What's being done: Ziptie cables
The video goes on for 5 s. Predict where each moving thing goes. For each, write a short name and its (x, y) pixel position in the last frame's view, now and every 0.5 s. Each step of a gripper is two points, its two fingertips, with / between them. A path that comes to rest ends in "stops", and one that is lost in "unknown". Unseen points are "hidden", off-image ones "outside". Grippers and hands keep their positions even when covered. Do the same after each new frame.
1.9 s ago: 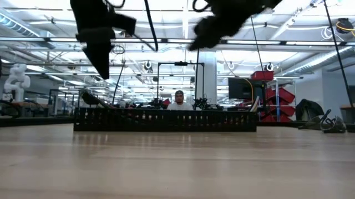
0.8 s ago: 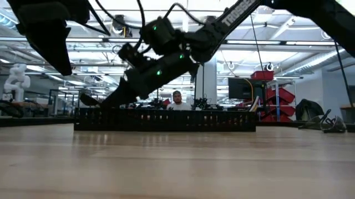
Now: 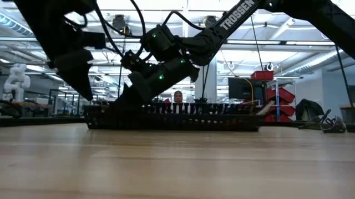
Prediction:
black slotted cable duct: (172, 117) (173, 118) (174, 118) (175, 118) (176, 118) (176, 117) (185, 119) (186, 120) (183, 121) stops
multicolored cable bundle: (177, 119) (177, 122) (176, 124) (177, 124) (177, 124) (179, 121) (189, 113) (191, 112) (190, 112) (190, 112) (184, 111)
black zip tie: (119, 88) (119, 86) (118, 84) (117, 83) (118, 83) (127, 81) (134, 74) (130, 73) (125, 72) (119, 72) (117, 71)
black zip tie: (205, 86) (199, 102) (196, 113) (196, 113) (197, 113) (198, 112) (216, 104) (222, 101) (223, 101) (225, 101) (225, 98)
robot's left gripper: (87, 95)/(92, 99) (99, 86)/(103, 88) (98, 81)/(101, 83) (95, 81)/(98, 83) (93, 82)/(97, 83) (92, 82)/(95, 84) (91, 86)/(93, 87) (128, 61)/(129, 53) (134, 77)/(143, 60) (119, 113)/(132, 101) (121, 117)/(127, 112)
robot's right gripper: (108, 112)/(108, 112) (114, 87)/(114, 87) (171, 93)/(171, 92) (183, 113)/(181, 105) (182, 114)/(180, 106) (183, 114)/(183, 110) (191, 118)/(191, 118) (202, 120)/(202, 120) (198, 120)/(198, 120) (193, 119)/(193, 119) (191, 119)/(191, 119)

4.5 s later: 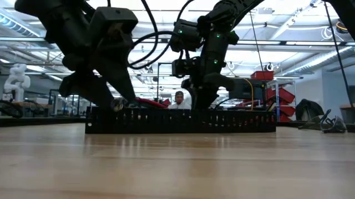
black slotted cable duct: (181, 121) (183, 121) (185, 121) (186, 121) (190, 118) (193, 116) (194, 116) (188, 121) stops
multicolored cable bundle: (190, 112) (184, 111) (178, 109) (172, 108) (174, 111) (176, 114) (177, 117) (175, 122) stops
black zip tie: (119, 72) (117, 71) (114, 70) (112, 69) (113, 73) (114, 77) (114, 81) (108, 84) (114, 85) (120, 87) (121, 88)
black zip tie: (225, 101) (225, 98) (226, 95) (226, 92) (226, 94) (226, 96) stops
robot's left gripper: (119, 113)/(132, 101) (121, 117)/(127, 112) (101, 91)/(102, 91) (91, 105)/(91, 106) (91, 131)/(90, 132) (115, 120)/(113, 121) (105, 103)/(102, 104) (100, 100)/(100, 103) (144, 66)/(146, 63) (190, 80)/(195, 79) (208, 105)/(216, 105)
robot's right gripper: (193, 119)/(193, 119) (191, 119)/(191, 119) (196, 120)/(196, 120) (200, 121)/(200, 121) (201, 121)/(200, 121) (194, 121)/(190, 119) (182, 100)/(179, 99) (180, 98)/(178, 97) (215, 80)/(214, 79) (226, 93)/(225, 93) (236, 107)/(234, 105)

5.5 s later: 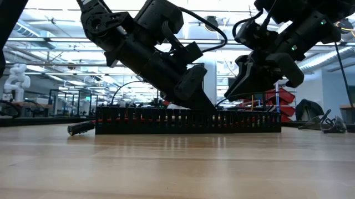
black slotted cable duct: (188, 121) (188, 121) (188, 121) (186, 121) (185, 121) (181, 121) (179, 121) (179, 121) (183, 121) (192, 118) (208, 122)
multicolored cable bundle: (175, 122) (175, 122) (174, 122) (173, 122) (172, 121) (169, 120) (168, 121) (168, 121) (172, 121) (179, 116) (186, 123)
black zip tie: (120, 88) (119, 88) (119, 88) (119, 88) (118, 88) (114, 87) (114, 87) (114, 87) (119, 88) (117, 88) (114, 75)
black zip tie: (229, 98) (231, 98) (235, 95) (234, 88) (221, 72) (219, 76) (217, 76) (217, 76) (223, 80) (231, 76) (251, 79)
robot's left gripper: (208, 110)/(215, 111) (210, 113)/(211, 113) (206, 124)/(206, 124) (203, 127)/(203, 127) (202, 128)/(202, 128) (199, 128)/(199, 128) (196, 136)/(196, 136) (195, 138)/(195, 137) (202, 134)/(202, 134) (207, 118)/(212, 117) (201, 57)/(204, 53)
robot's right gripper: (228, 98)/(225, 96) (221, 105)/(218, 102) (217, 106)/(214, 103) (212, 102)/(210, 100) (210, 101)/(210, 101) (205, 116)/(205, 116) (204, 113)/(204, 113) (206, 115)/(206, 115) (212, 121)/(212, 121) (223, 73)/(219, 72) (226, 51)/(222, 51)

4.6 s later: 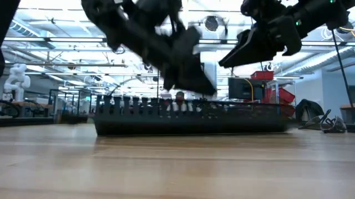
black slotted cable duct: (194, 117) (212, 123) (212, 123) (212, 123) (212, 123) (213, 123) (214, 123) (219, 123) (223, 123) (227, 123) (229, 123)
multicolored cable bundle: (181, 115) (187, 125) (187, 125) (187, 125) (187, 125) (188, 125) (190, 126) (195, 126) (200, 127) (203, 127) (205, 126)
black zip tie: (116, 88) (114, 72) (112, 72) (110, 72) (107, 69) (108, 67) (111, 67) (113, 67) (115, 67) (117, 67) (118, 67)
black zip tie: (233, 75) (255, 80) (276, 99) (297, 117) (305, 125) (306, 125) (307, 126) (307, 127) (309, 127) (311, 127) (312, 126)
robot's left gripper: (212, 99)/(216, 96) (194, 48)/(196, 44) outside (106, 80)/(107, 77) (92, 107)/(94, 108) (100, 115)/(103, 114) (104, 116)/(106, 115) (106, 115)/(108, 114) (117, 112)/(119, 113) (122, 114)/(122, 114) (119, 119)/(119, 119)
robot's right gripper: (223, 65)/(219, 64) (229, 44)/(223, 45) outside (195, 45)/(191, 50) (133, 69)/(130, 73) (109, 86)/(110, 88) (108, 87)/(107, 88) (115, 102)/(115, 102) (117, 96)/(117, 96) (118, 96)/(118, 96) (123, 101)/(123, 101)

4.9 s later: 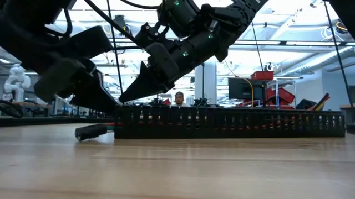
black slotted cable duct: (229, 123) (228, 123) (230, 123) (234, 123) (235, 123) (232, 122) (240, 123) (243, 123) stops
multicolored cable bundle: (205, 127) (204, 124) (206, 123) (210, 123) (211, 123) (212, 123) (218, 123) (220, 123) (221, 124) (223, 124) (220, 125)
black zip tie: (118, 67) (119, 67) (120, 67) (120, 69) (121, 70) (121, 72) (121, 72) (122, 73) (125, 72) (132, 71) (134, 69)
black zip tie: (312, 127) (311, 125) (312, 125) (314, 125) (313, 125) (307, 124) (314, 124) (318, 123) stops
robot's left gripper: (120, 118)/(120, 118) (108, 137)/(108, 137) (120, 129)/(119, 130) (123, 126)/(123, 128) (134, 130)/(134, 131) (138, 139)/(138, 139) (136, 147)/(136, 147) stops
robot's right gripper: (121, 99)/(121, 99) (126, 104)/(126, 104) (125, 104)/(125, 104) (125, 104)/(125, 104) (125, 104)/(125, 104) (127, 107)/(127, 107) (126, 113)/(126, 113) (135, 123)/(135, 123) (132, 120)/(132, 120) (142, 86)/(144, 89) (142, 98)/(142, 98)

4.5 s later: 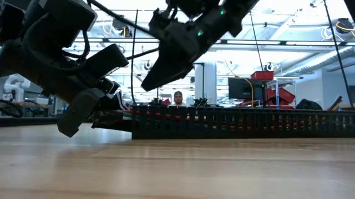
black slotted cable duct: (245, 123) (243, 123) (241, 123) (240, 123) (240, 123) (241, 123) (232, 123) (222, 123) (212, 123) (220, 123) (229, 123)
multicolored cable bundle: (223, 124) (220, 125) (217, 126) (215, 126) (215, 126) (215, 126) (206, 126) (195, 126) (183, 126) (191, 126) (199, 126)
black zip tie: (132, 71) (134, 69) (135, 68) (135, 67) (132, 67) (130, 67) (123, 69) (114, 71) (106, 73) (111, 76) (116, 78)
black zip tie: (319, 123) (317, 124) (315, 124) (314, 124) (315, 124) (315, 124) (312, 125) (309, 125) (305, 126) (307, 127) (309, 128)
robot's left gripper: (135, 148)/(135, 148) (136, 148)/(136, 148) (136, 148)/(136, 148) (130, 145)/(130, 145) (128, 147)/(128, 147) (128, 147)/(128, 147) (128, 147)/(128, 147) (128, 147)/(128, 147) (107, 132)/(100, 136) (115, 92)/(112, 92) (117, 18)/(108, 1)
robot's right gripper: (142, 86)/(144, 89) (142, 98)/(142, 98) (142, 128)/(142, 128) (145, 115)/(145, 115) (141, 99)/(141, 100) (130, 103)/(130, 104) (130, 104)/(130, 104) (131, 117)/(131, 117) (146, 105)/(148, 104) (158, 77)/(159, 76) (220, 68)/(221, 65)

